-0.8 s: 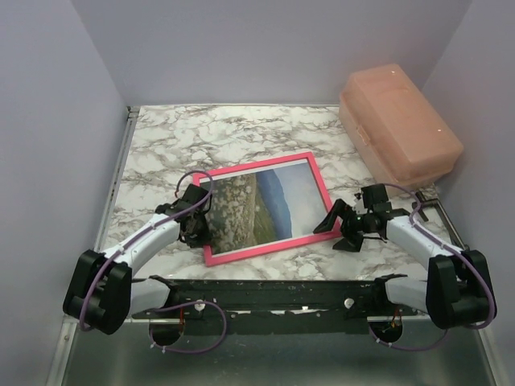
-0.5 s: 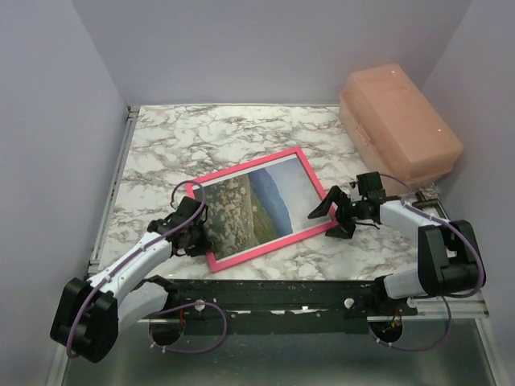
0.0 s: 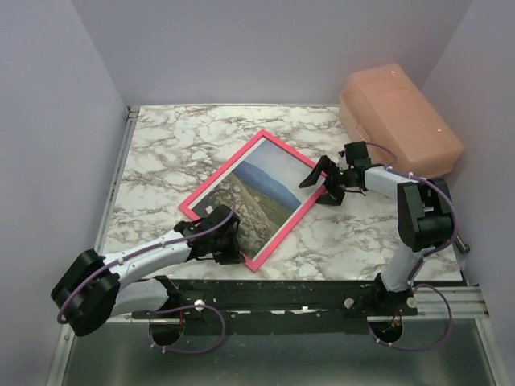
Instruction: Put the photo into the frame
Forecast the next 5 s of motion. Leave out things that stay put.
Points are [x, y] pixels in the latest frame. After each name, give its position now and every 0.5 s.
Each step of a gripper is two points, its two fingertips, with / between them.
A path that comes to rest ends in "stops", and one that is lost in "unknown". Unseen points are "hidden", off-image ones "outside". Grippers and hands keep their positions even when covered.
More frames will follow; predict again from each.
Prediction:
pink picture frame with landscape photo: [257, 194] [256, 192] [256, 192] [255, 193] [258, 200] [268, 201] stops
robot's left gripper: [240, 260]/[244, 259] [250, 264]/[273, 259] [246, 243]/[265, 236] [234, 235]/[251, 228] [218, 237]/[238, 227] [194, 238]/[219, 228] [203, 244]/[226, 235] [214, 244]/[237, 236] [222, 246]/[245, 239] stops
robot's right gripper: [300, 186]/[316, 201] [300, 192]/[321, 203] [293, 211]/[312, 218] [296, 212]/[302, 214] [306, 206]/[308, 207] [313, 206]/[338, 206] [308, 215]/[329, 224] [300, 208]/[319, 219] [303, 202]/[323, 212] [304, 207]/[324, 217] [303, 209]/[323, 220]

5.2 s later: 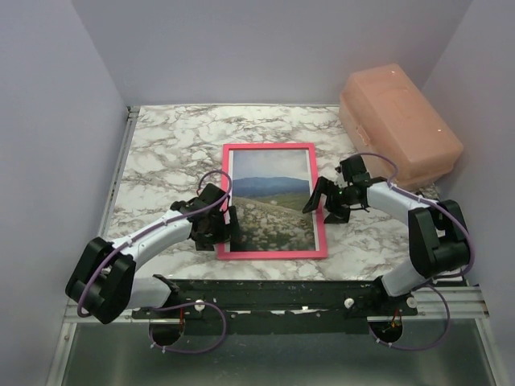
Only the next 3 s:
robot's left gripper: [215, 248]/[241, 241] [212, 215]/[237, 210] [191, 207]/[212, 207] [177, 203]/[206, 205] [163, 195]/[193, 194] [154, 178]/[183, 175] [152, 175]/[182, 171]
robot's right gripper: [305, 211]/[324, 221] [314, 180]/[335, 187] [332, 180]/[355, 184] [345, 190]/[371, 195] [351, 197]/[376, 202] [354, 182]/[379, 189] [353, 175]/[378, 181]

